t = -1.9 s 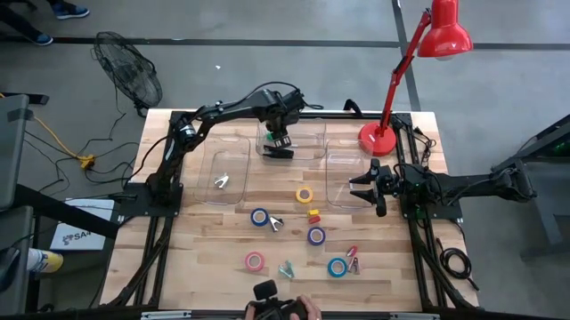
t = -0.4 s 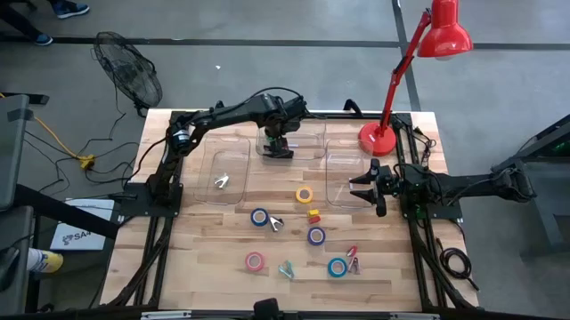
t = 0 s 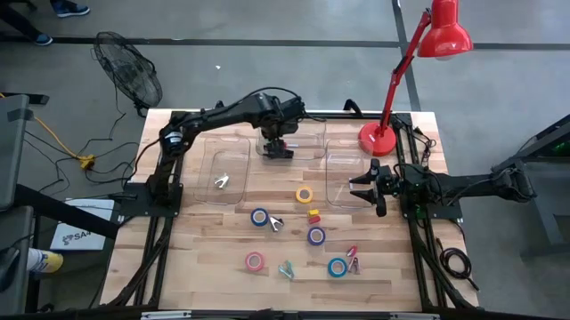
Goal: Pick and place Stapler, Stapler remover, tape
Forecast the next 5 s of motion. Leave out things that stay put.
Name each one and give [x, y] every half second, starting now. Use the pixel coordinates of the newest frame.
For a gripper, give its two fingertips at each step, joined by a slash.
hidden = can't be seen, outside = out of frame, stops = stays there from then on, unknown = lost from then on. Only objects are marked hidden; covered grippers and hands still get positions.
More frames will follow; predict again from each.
robot's left gripper: [274, 133]/[276, 145] [271, 144]/[272, 157] [273, 154]/[274, 167] [278, 164]/[279, 177] [287, 172]/[287, 185] [273, 184]/[273, 198] [260, 195]/[262, 208] [264, 201]/[262, 214] [267, 205]/[262, 216] [265, 209]/[264, 211] [285, 181]/[285, 183]

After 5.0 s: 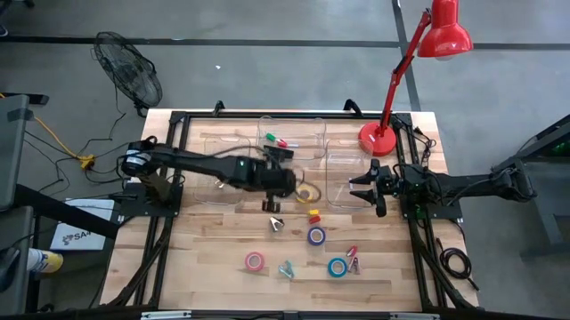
blue tape roll: hidden hidden hidden [329, 149] [331, 150] [331, 151] [332, 153] [335, 153] hidden hidden [338, 175]
robot's left gripper: [286, 179]/[286, 181] [303, 149]/[303, 151] [321, 142]/[321, 144] [335, 137]/[335, 140] [336, 139]/[336, 141] [335, 137]/[335, 142] [323, 130]/[324, 137] [276, 126]/[277, 133] [258, 116]/[259, 122] [256, 114]/[257, 120] [257, 121]/[257, 127]
robot's right gripper: [350, 193]/[349, 183] [350, 192]/[349, 182] [356, 174]/[354, 167] [345, 166]/[344, 154] [325, 169]/[323, 156] [323, 161]/[323, 160] [321, 163]/[321, 161] [335, 156]/[336, 155] [335, 163]/[336, 163] [332, 172]/[336, 171] [332, 170]/[337, 170]

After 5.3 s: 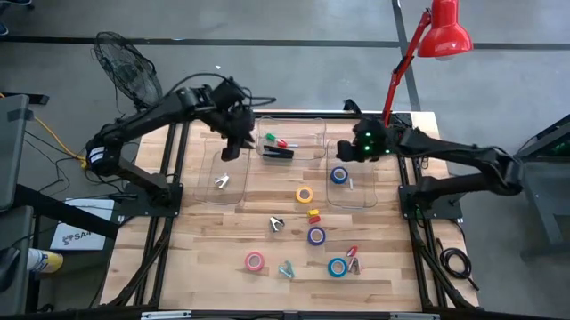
pink tape roll: [255, 261] [255, 261] [255, 261] [255, 261] [255, 261] [254, 259] [284, 237] [318, 189] [326, 174] stops
robot's left gripper: [254, 142]/[253, 148] [246, 184]/[245, 190] [250, 225]/[251, 231] [247, 239]/[253, 248] [247, 246]/[253, 256] [248, 247]/[249, 251] [275, 237]/[276, 239] [316, 174]/[317, 176] [324, 162]/[325, 164] stops
robot's right gripper: [335, 156]/[340, 156] [352, 141]/[354, 138] [352, 176]/[350, 170] [351, 189]/[349, 183] [352, 194]/[350, 188] [351, 194]/[349, 187] [348, 192]/[347, 186] [339, 198]/[335, 190] [334, 187]/[331, 179] [332, 183]/[331, 175] [331, 186]/[329, 180]

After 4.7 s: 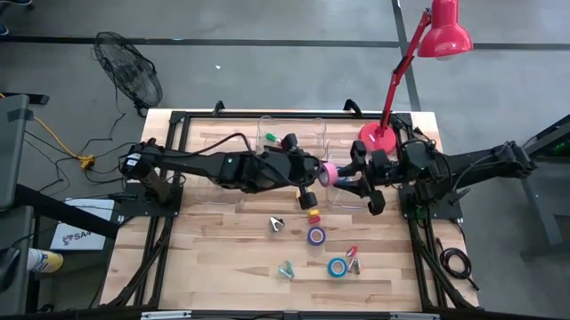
pink tape roll: [329, 174] [329, 174] [328, 173] [335, 167] [342, 172] [344, 183] [344, 188] stops
robot's left gripper: [327, 163]/[328, 165] [328, 162]/[329, 165] [321, 157]/[325, 170] [295, 151]/[300, 165] [290, 152]/[296, 165] [289, 152]/[295, 166] [287, 152]/[294, 165] [295, 160]/[301, 172] [294, 179]/[303, 185] [292, 185]/[301, 191] [292, 187]/[300, 193]
robot's right gripper: [333, 184]/[331, 175] [331, 186]/[330, 184] [328, 183]/[327, 181] [334, 171]/[335, 170] [338, 181]/[338, 180] [343, 191]/[343, 190] [343, 193]/[345, 189] [347, 185]/[349, 182] [356, 172]/[359, 168] stops

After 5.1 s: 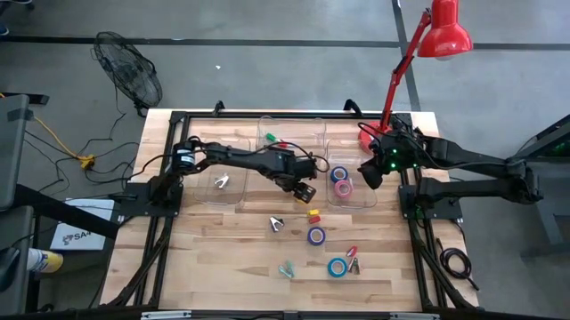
yellow tape roll: [303, 192] [301, 190] [300, 188] [298, 187] [327, 177] [336, 167] [340, 164] [344, 164] [348, 164] [352, 164] hidden
robot's left gripper: [292, 187]/[301, 193] [285, 192]/[291, 196] [269, 194]/[271, 195] [297, 182]/[298, 183] [326, 169]/[327, 171] [335, 158]/[336, 160] [341, 153]/[342, 155] [340, 153]/[342, 157] [335, 157]/[336, 164] [302, 152]/[309, 165] [265, 156]/[272, 167]
robot's right gripper: [357, 170]/[360, 167] [357, 170]/[360, 167] [357, 170]/[360, 167] [352, 173]/[353, 169] [343, 179]/[342, 174] [342, 183]/[340, 172] [336, 179]/[333, 167] [332, 174]/[332, 172] [334, 178]/[334, 176] [344, 173]/[344, 172] [345, 179]/[346, 178]

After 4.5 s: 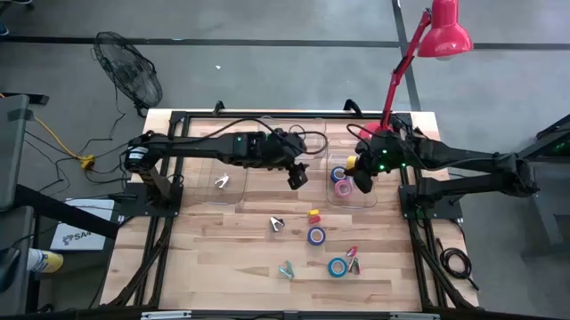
yellow tape roll: [352, 164] hidden hidden hidden hidden [362, 188] stops
robot's left gripper: [302, 152]/[309, 165] [265, 156]/[272, 167] [236, 171]/[240, 178] [232, 181]/[235, 188] [232, 182]/[235, 189] [232, 184]/[235, 191] [232, 184]/[235, 192] [232, 187]/[234, 195] stops
robot's right gripper: [344, 173]/[344, 172] [345, 179]/[346, 178] [346, 185]/[347, 183] [344, 188]/[348, 183] [347, 183]/[353, 177] [367, 191]/[374, 186] [362, 227]/[370, 223] [356, 246]/[364, 246] [354, 248]/[360, 245] [362, 236]/[368, 233] [362, 263]/[371, 260]

